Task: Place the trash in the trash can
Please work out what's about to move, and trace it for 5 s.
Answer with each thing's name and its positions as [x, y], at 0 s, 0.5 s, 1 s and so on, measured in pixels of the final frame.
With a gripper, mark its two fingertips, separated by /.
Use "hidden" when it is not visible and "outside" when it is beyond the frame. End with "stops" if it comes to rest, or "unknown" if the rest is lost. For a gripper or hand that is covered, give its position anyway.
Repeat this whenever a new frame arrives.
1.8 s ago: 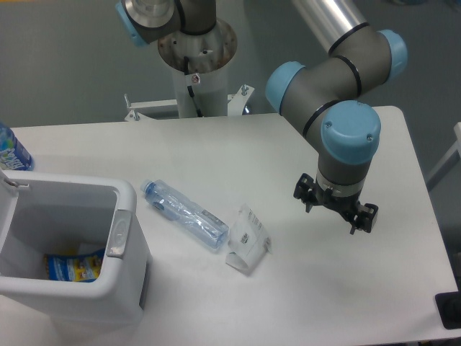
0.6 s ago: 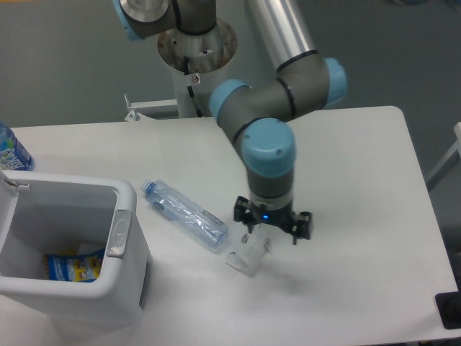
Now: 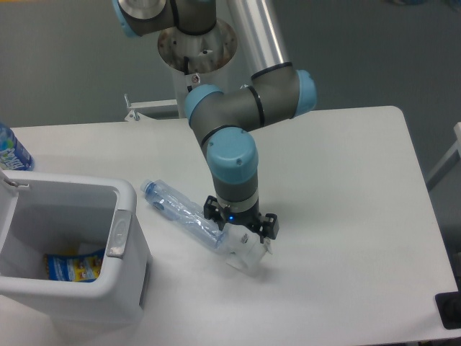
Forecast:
white plastic wrapper: [247, 241] [247, 241] [249, 244] [252, 248] [255, 269] [247, 276] [183, 264] [87, 241] [80, 247] stops
gripper: [261, 238]/[223, 225] [251, 247]/[215, 237] [241, 243]/[224, 238] [246, 237]/[244, 237] [263, 250]/[261, 250] [265, 260]/[263, 260] [203, 239]/[202, 239] [94, 210]/[92, 210] [60, 207]/[24, 196] [83, 214]/[13, 194] [230, 247]/[176, 247]

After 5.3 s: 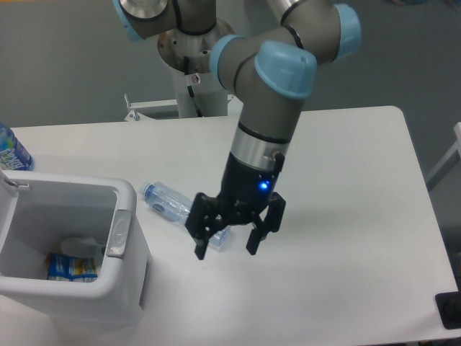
clear plastic bottle: [187, 215] [187, 215] [187, 215] [187, 215] [187, 215] [187, 215] [185, 215] [196, 208] [200, 207] [208, 211] [235, 221]
gripper: [246, 252]/[198, 256] [258, 242]/[217, 253] [251, 237]/[214, 250] [247, 226]/[210, 241] [240, 225]/[205, 241] [234, 221]/[200, 237] [231, 225]/[198, 240] [225, 231]/[203, 243] [225, 234]/[205, 245] [229, 238]/[210, 249] [266, 248]/[243, 262]

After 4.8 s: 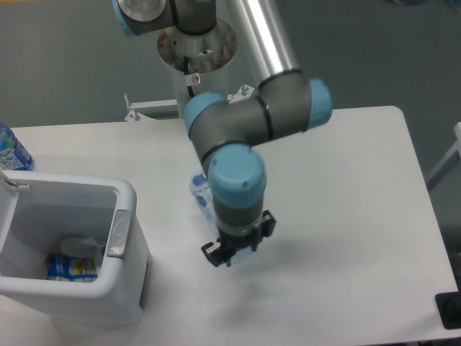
clear plastic bottle: [221, 216] [263, 231] [235, 237] [147, 233] [64, 234] [32, 245] [52, 248] [72, 252] [84, 254] stops
gripper: [247, 248]/[226, 260] [306, 251]/[279, 268] [276, 250]/[237, 264] [167, 245]/[116, 249] [82, 248]/[29, 240] [29, 273]/outside [36, 266]/outside [57, 257]/outside [157, 266]/[85, 250] [267, 260]/[210, 252] [309, 235]/[259, 229]

